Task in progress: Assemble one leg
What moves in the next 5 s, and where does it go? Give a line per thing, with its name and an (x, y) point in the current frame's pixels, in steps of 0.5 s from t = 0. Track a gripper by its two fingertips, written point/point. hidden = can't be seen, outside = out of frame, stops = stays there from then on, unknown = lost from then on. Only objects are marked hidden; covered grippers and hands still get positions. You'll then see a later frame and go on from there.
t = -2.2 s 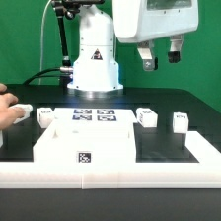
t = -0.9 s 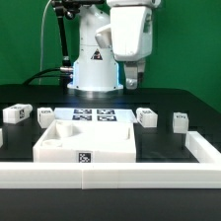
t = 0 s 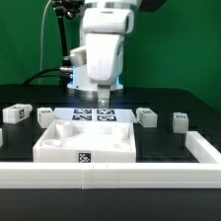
white square tabletop: (88, 142) (88, 142) (87, 143) (87, 143) (87, 143) (87, 143) (87, 143) (87, 143) (82, 143) (88, 144) (104, 146)
gripper: (106, 104)/(110, 98) (96, 132)/(102, 123) (96, 132)/(102, 123) (96, 132)/(102, 123) (96, 131)/(102, 123) (104, 123)/(110, 115) (102, 139)/(109, 127) (105, 136)/(109, 130) (107, 133)/(107, 132) (106, 133)/(106, 132) (111, 135)/(111, 134)

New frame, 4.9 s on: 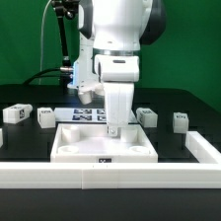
white square tabletop: (102, 146) (114, 148) (141, 149) (151, 149) stops
gripper: (111, 135)/(111, 134) (122, 136)/(121, 135) (146, 138)/(146, 137) (155, 138)/(155, 137) (157, 141)/(154, 134) (158, 143)/(153, 132) (168, 110)/(167, 103) (163, 111)/(170, 104) (160, 112)/(183, 108) (160, 111)/(190, 109) (168, 112)/(200, 111)

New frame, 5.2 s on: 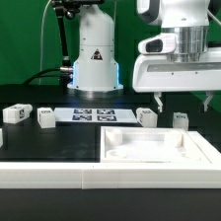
white table leg: (181, 122) (181, 122) (181, 122) (181, 122) (181, 122) (178, 122) (177, 114) (176, 100) (177, 92) (178, 88) (180, 92)
gripper: (167, 112)/(199, 111) (164, 111)/(196, 111) (162, 108)/(193, 109) (163, 113)/(194, 115) (163, 123)/(192, 125) (165, 124)/(188, 126) (170, 124)/(183, 125) (169, 109)/(182, 109) (173, 90)/(186, 90) (172, 94)/(187, 92) (174, 92)/(190, 91)

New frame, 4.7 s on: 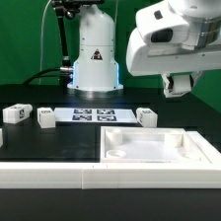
white table leg: (178, 86) (181, 95) (181, 97) (182, 102) (189, 121) (194, 127) (195, 130) (195, 132) stops
gripper: (172, 87)/(187, 86) (175, 95)/(190, 93) (175, 87)/(192, 85) (169, 94)/(187, 93) (178, 107)/(197, 106) (187, 117)/(206, 115) (187, 123)/(205, 121) (188, 126)/(206, 124) (178, 127)/(216, 123) (178, 121)/(217, 117) (177, 124)/(217, 120)

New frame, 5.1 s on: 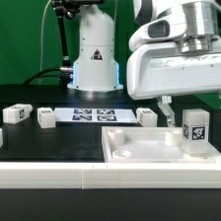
gripper: (179, 126)/(218, 121) (175, 125)/(215, 119) (186, 124)/(204, 122) (186, 124)/(205, 122) (187, 123)/(206, 125) (188, 122)/(204, 126) (175, 122)/(216, 126) (176, 123)/(219, 123) (177, 126)/(214, 124) (187, 126)/(204, 125) (187, 126)/(207, 126)

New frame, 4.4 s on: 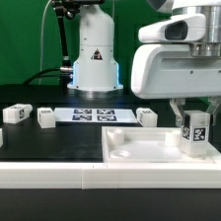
gripper: (187, 126)/(204, 125) (186, 126)/(205, 126) (188, 126)/(206, 128) (190, 126)/(204, 130) (183, 124)/(218, 131) (181, 126)/outside (180, 128)/outside (188, 129)/(210, 128) (190, 128)/(209, 129) (190, 127)/(210, 130) (194, 126)/(209, 131)

